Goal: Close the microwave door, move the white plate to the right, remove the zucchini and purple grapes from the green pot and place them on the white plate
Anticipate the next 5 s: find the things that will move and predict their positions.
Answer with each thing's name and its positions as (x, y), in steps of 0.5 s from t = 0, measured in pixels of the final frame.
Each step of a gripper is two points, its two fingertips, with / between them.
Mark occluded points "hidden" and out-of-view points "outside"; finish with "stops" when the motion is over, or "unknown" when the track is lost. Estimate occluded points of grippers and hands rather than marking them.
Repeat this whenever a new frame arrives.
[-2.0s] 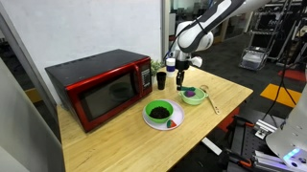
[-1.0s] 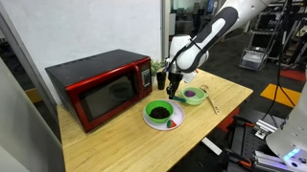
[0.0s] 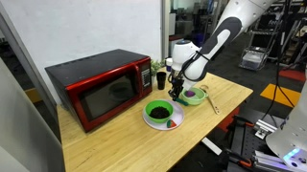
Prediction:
green toy zucchini: (181, 101) (180, 105) (178, 108) stops
gripper: (176, 98)/(174, 100) (176, 102)/(173, 104) (174, 104)/(171, 106) (176, 100)/(169, 105) (177, 94)/(168, 100) (170, 87)/(164, 93) (172, 81)/(169, 86) (179, 76)/(182, 80) (179, 75)/(185, 80) (188, 77)/(195, 82) (194, 76)/(200, 82)

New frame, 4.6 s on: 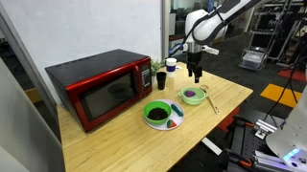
gripper: (190, 76)/(196, 82) (194, 76)/(199, 83) (194, 77)/(199, 83) (194, 77)/(200, 84) (193, 79)/(199, 86) (194, 81)/(200, 90) (196, 83)/(202, 91) (195, 85)/(201, 94) (194, 86)/(199, 94) (191, 86)/(195, 95) (190, 88)/(194, 96)

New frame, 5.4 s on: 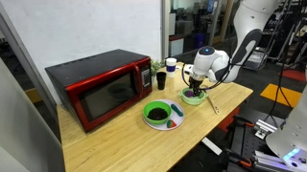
purple toy grapes: (190, 94) (190, 94) (191, 94) (191, 95) (190, 95) (189, 92) (187, 85) (183, 76) (181, 78) (178, 83) (174, 89)
gripper: (190, 88)/(194, 96) (190, 90)/(194, 97) (191, 92)/(194, 99) (191, 93)/(194, 99) (191, 94)/(193, 98) (190, 91)/(192, 95) (188, 84)/(190, 88) (185, 75)/(187, 78) (184, 79)/(186, 81) (182, 84)/(182, 86) (179, 91)/(178, 93)

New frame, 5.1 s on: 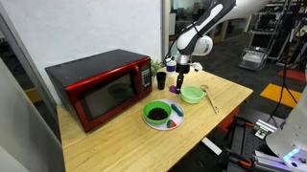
purple toy grapes: (174, 89) (171, 93) (170, 97) (169, 100) (170, 101) (169, 101) (167, 100) stops
gripper: (178, 91)/(178, 93) (176, 96)/(175, 98) (174, 99)/(174, 101) (174, 101)/(173, 104) (174, 103)/(173, 105) (174, 103)/(173, 106) (171, 102)/(170, 104) (170, 102)/(169, 104) stops

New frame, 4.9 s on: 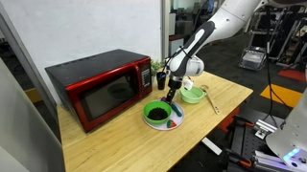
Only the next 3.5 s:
gripper: (169, 103)/(168, 105) (170, 101)/(168, 105) (168, 98)/(166, 102) (167, 90)/(164, 94) (174, 80)/(172, 83) (186, 68)/(188, 72) (195, 60)/(199, 63) (200, 58)/(200, 63)

